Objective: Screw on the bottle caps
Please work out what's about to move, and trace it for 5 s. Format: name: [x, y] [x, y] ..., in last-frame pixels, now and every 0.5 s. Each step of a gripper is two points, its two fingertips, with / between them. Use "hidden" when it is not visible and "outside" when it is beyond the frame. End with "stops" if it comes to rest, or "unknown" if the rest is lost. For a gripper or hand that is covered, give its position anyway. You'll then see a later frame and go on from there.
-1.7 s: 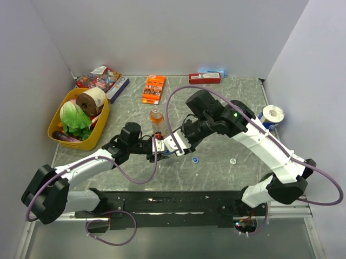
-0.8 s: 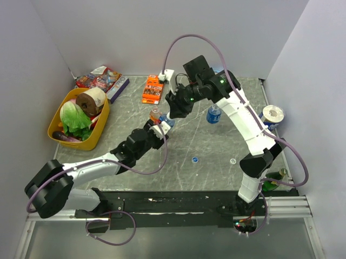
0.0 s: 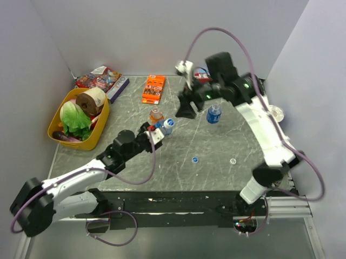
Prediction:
small blue-label water bottle: [162, 129] [163, 136] [163, 143] [164, 143] [161, 127] [159, 116] [160, 126] [162, 136] [162, 123] [161, 111] [162, 118]
white and blue bottle cap: [170, 123] [171, 132] [173, 141] hidden hidden [168, 108] [170, 121] [173, 131] [172, 117] [171, 102] [171, 109]
robot's left gripper: [157, 127]/[164, 138] [164, 140]/[166, 152] [167, 141]/[167, 154] [168, 140]/[168, 153] [153, 118]/[161, 128] [149, 112]/[158, 120] [156, 130]/[160, 142] [164, 137]/[164, 150] [164, 137]/[164, 150] [152, 110]/[161, 119] [149, 112]/[158, 121]
robot's right gripper: [175, 115]/[180, 103] [183, 150]/[177, 133] [179, 146]/[172, 135] [177, 146]/[173, 140] [169, 119]/[169, 112] [168, 109]/[172, 104] [183, 136]/[183, 118] [177, 144]/[171, 129] [175, 142]/[172, 136] [170, 104]/[173, 99] [174, 101]/[178, 90]

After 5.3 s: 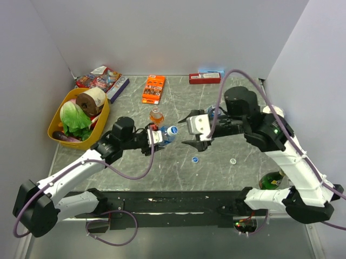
small blue-label water bottle: [163, 136] [163, 139] [163, 139] [165, 126] [174, 120] [199, 127] [233, 130] [237, 126] [236, 122] stops
white and blue bottle cap: [173, 131] [174, 135] [172, 136] [173, 118] [172, 110] hidden hidden hidden hidden hidden hidden
robot's left gripper: [162, 135]/[164, 147] [164, 137]/[165, 150] [165, 136]/[165, 149] [162, 121]/[169, 132] [162, 119]/[172, 129] [163, 128]/[173, 146] [163, 133]/[171, 152] stops
robot's right gripper: [181, 140]/[178, 122] [177, 142]/[171, 128] [174, 140]/[171, 133] [171, 118]/[172, 112] [170, 110]/[173, 105] [201, 119]/[204, 112] [236, 124]/[240, 120] [239, 110]/[243, 106] [236, 111]/[241, 109] stops

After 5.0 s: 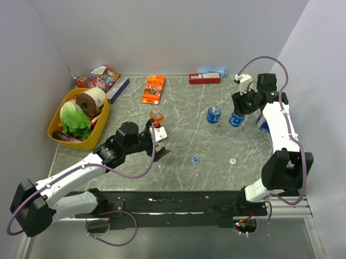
larger blue-label water bottle: [214, 117] [214, 117] [214, 117] [214, 117] [214, 117] [210, 120] [198, 123] [183, 124] [181, 124] [158, 120] [133, 114]
robot's left gripper: [163, 132]/[170, 151] [163, 133]/[170, 151] [151, 120]/[162, 137] [143, 114]/[156, 129] [144, 116]/[156, 131] [146, 117]/[158, 133] [165, 122]/[172, 140] [179, 121]/[184, 140] [181, 126]/[184, 139] [160, 120]/[166, 133] [133, 116]/[143, 126]
robot's right gripper: [235, 113]/[243, 108] [235, 110]/[245, 105] [223, 99]/[234, 91] [208, 109]/[217, 100] [211, 107]/[218, 101] [211, 108]/[215, 105] [194, 108]/[195, 103] [186, 115]/[187, 109] [183, 114]/[184, 108] [197, 107]/[202, 91] [197, 158]/[192, 150]

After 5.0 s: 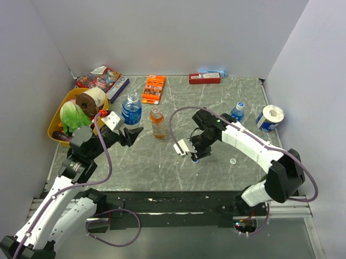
larger blue-label water bottle: [131, 113] [132, 113] [132, 112] [133, 111] [139, 119] [147, 129] [160, 141] [165, 146] [165, 145] [165, 141] [163, 134]
robot's left gripper: [133, 117]/[143, 127] [132, 118]/[142, 127] [133, 117]/[143, 127] [133, 117]/[143, 126] [134, 118]/[144, 127] [143, 131]/[149, 142] [160, 143]/[160, 156] [164, 142]/[165, 156] [164, 141]/[165, 155] [164, 138]/[166, 152] [158, 131]/[164, 143]
robot's right gripper: [197, 158]/[192, 150] [198, 161]/[191, 155] [198, 162]/[191, 157] [198, 163]/[192, 158] [197, 162]/[193, 159] [195, 145]/[191, 139] [188, 136]/[185, 129] [185, 146]/[181, 140] [183, 147]/[179, 141] [180, 141]/[177, 134] [174, 129]/[173, 122]

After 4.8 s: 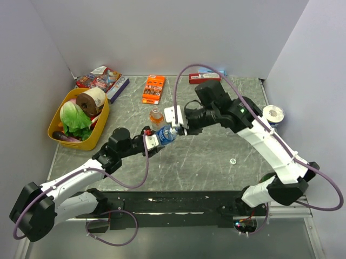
larger blue-label water bottle: [164, 137] [162, 132] [161, 130] [161, 132] [161, 134] [164, 138] [168, 143] [171, 146] [171, 145] [171, 143] [170, 143]
blue and white bottle cap: hidden [169, 119] [166, 118] [164, 120] [164, 123] [171, 129] [179, 138] [184, 144] hidden hidden hidden
robot's left gripper: [161, 134]/[165, 146] [158, 128]/[165, 139] [158, 131]/[166, 141] [160, 134]/[168, 143] [161, 133]/[169, 144] [165, 139]/[170, 151] [170, 141]/[172, 154] [171, 142]/[172, 155] [171, 141]/[172, 154] [169, 139]/[171, 152] [170, 137]/[172, 150]
robot's right gripper: [177, 133]/[176, 126] [171, 125]/[170, 118] [165, 122]/[167, 116] [165, 122]/[168, 116] [168, 132]/[172, 120] [190, 136]/[189, 121] [192, 150]/[183, 138] [189, 148]/[181, 139] [187, 146]/[180, 139] [187, 144]/[181, 138] [186, 142]/[181, 137]

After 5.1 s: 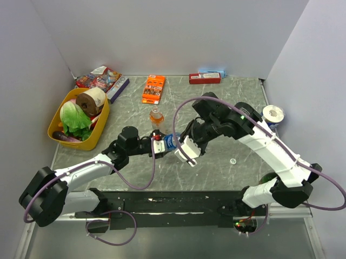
larger blue-label water bottle: [169, 142] [168, 131] [167, 128] [166, 134] [166, 145] [166, 145] [167, 143] [168, 135] [170, 132] [168, 139] [168, 143]
blue and white bottle cap: hidden hidden hidden [171, 125] [174, 142] hidden hidden hidden hidden [176, 132] hidden
robot's left gripper: [170, 137]/[172, 150] [161, 125]/[169, 135] [162, 128]/[170, 136] [163, 139]/[169, 150] [167, 141]/[168, 153] [169, 141]/[169, 153] [169, 140]/[169, 152] [165, 135]/[169, 147] [164, 131]/[169, 142] [167, 139]/[169, 151] [168, 139]/[168, 152]
robot's right gripper: [186, 142]/[181, 137] [170, 119]/[171, 113] [168, 117]/[172, 112] [183, 121]/[186, 105] [188, 149]/[179, 134] [182, 148]/[174, 138] [179, 146]/[175, 141] [173, 127]/[172, 122] [165, 120]/[165, 119] [188, 141]/[185, 128] [184, 148]/[177, 136]

